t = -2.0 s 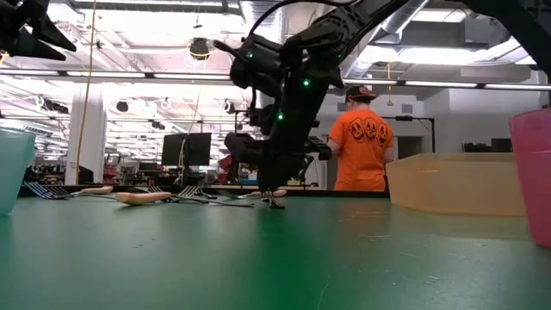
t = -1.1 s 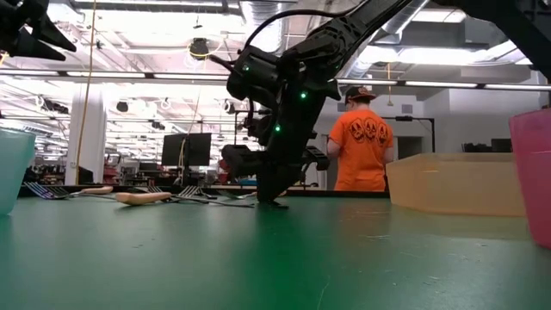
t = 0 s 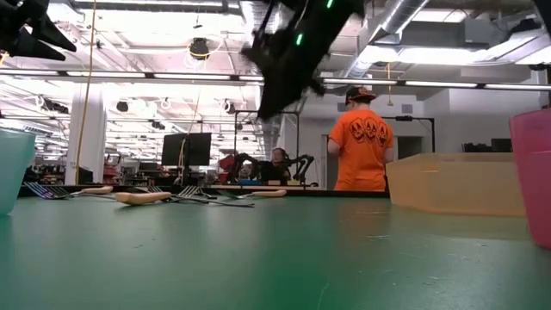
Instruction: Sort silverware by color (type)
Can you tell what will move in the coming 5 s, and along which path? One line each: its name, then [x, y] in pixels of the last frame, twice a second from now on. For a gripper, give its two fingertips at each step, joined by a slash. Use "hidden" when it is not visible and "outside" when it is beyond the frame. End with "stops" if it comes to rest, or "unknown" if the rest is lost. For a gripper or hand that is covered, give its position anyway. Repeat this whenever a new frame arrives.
silver metal utensil: [272, 115] [339, 47] [357, 5] hidden [544, 100] hidden hidden hidden hidden hidden hidden
robot's right gripper: [259, 122]/[260, 122] [319, 55]/[320, 55] outside outside outside outside outside outside outside outside [458, 88]/[454, 96]

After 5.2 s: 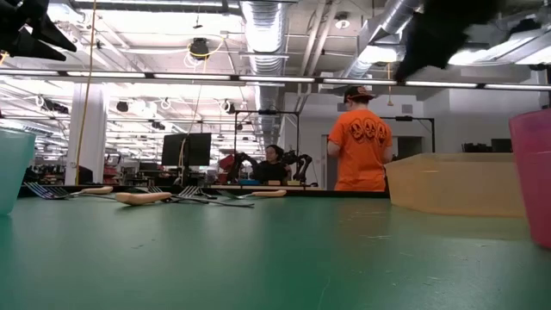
robot's right gripper: [401, 77]/[398, 85] [279, 38]/[282, 54] [216, 49]/[228, 62] [171, 68]/[186, 75] [204, 83]/[220, 85] [267, 143]/[264, 136] [264, 143]/[258, 135] [264, 169]/[256, 164] [270, 170]/[262, 167] [277, 182]/[269, 179] [270, 168]/[270, 167]

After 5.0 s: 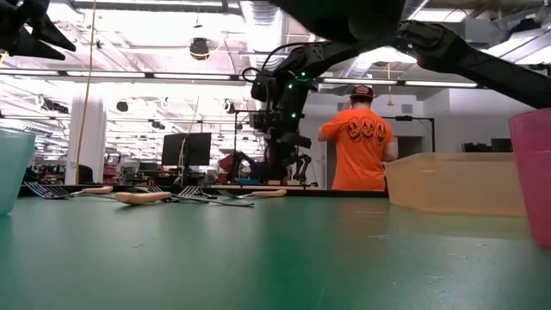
robot's right gripper: [270, 168]/[270, 167] [269, 168]/[269, 168] [257, 159]/[257, 159] [260, 169]/[260, 169] [239, 146]/[239, 146] [226, 158]/[227, 158] [247, 140]/[247, 140] [244, 143]/[244, 143] [257, 154]/[257, 155] [259, 153]/[260, 154] [261, 132]/[261, 132]

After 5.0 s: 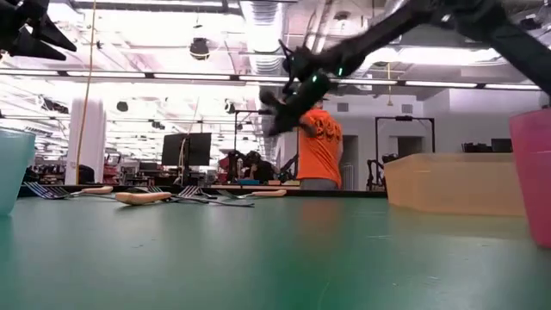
robot's left gripper: [67, 59]/[76, 52] [67, 59]/[76, 52] [71, 56]/[80, 47] [136, 33]/[141, 29] [201, 81]/[201, 81] [254, 152]/[254, 152] [279, 187]/[279, 187] [272, 161]/[272, 161] [254, 31]/[254, 31] outside outside
robot's right gripper: [261, 132]/[261, 132] [292, 169]/[292, 169] [293, 167]/[293, 167] [319, 66]/[319, 66] [333, 35]/[333, 35] [332, 33]/[332, 33] [335, 34]/[335, 34] [334, 31]/[334, 31] [331, 63]/[332, 64] [309, 99]/[311, 102] [264, 147]/[268, 147]

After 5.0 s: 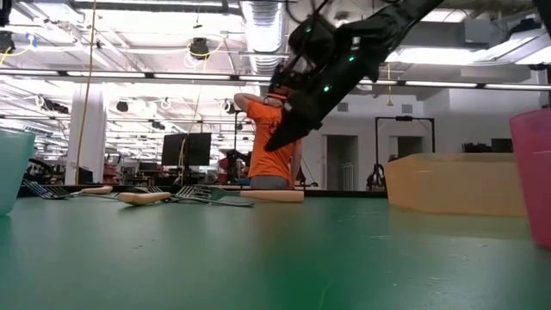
wooden-handled fork: [251, 195] [251, 195] [251, 195] [251, 195] [249, 187] [207, 129] [160, 39] hidden [14, 71] [14, 123] [10, 188]
wooden-handled fork: [153, 197] [153, 197] [153, 197] [156, 195] [162, 195] stops
robot's left gripper: outside [105, 14]/[105, 14] [99, 69]/[99, 69] [100, 75]/[100, 75] [102, 71]/[102, 71] [104, 69]/[104, 69] [104, 67]/[104, 67] [104, 67]/[104, 67] [104, 69]/[104, 69] [101, 84]/[101, 84] [102, 84]/[102, 84]
robot's right gripper: [264, 147]/[268, 147] [257, 171]/[261, 169] [260, 180]/[264, 178] [258, 202]/[263, 200] [256, 197]/[258, 197] [218, 147]/[220, 148] [148, 36]/[149, 38] outside outside outside outside

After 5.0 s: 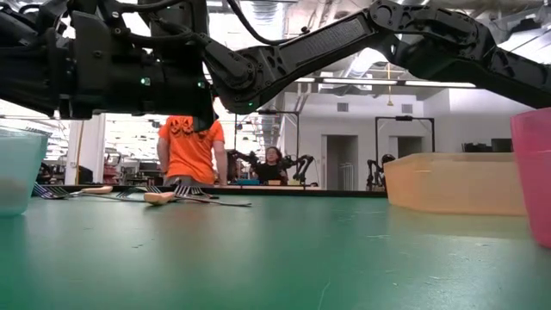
robot's left gripper: [102, 84]/[102, 84] [102, 83]/[102, 83] [101, 85]/[101, 85] [100, 88]/[100, 88] [89, 102]/[89, 102] [85, 105]/[85, 105] [85, 105]/[85, 105] [85, 105]/[85, 105] [85, 105]/[85, 105] [87, 104]/[87, 104] [116, 47]/[116, 47]
robot's right gripper: outside outside [108, 109]/[122, 113] [154, 150]/[167, 152] [148, 153]/[162, 154] [146, 152]/[159, 153] [145, 153]/[159, 154] [145, 152]/[158, 153] [137, 149]/[150, 151] [136, 127]/[149, 131] [138, 97]/[150, 103]

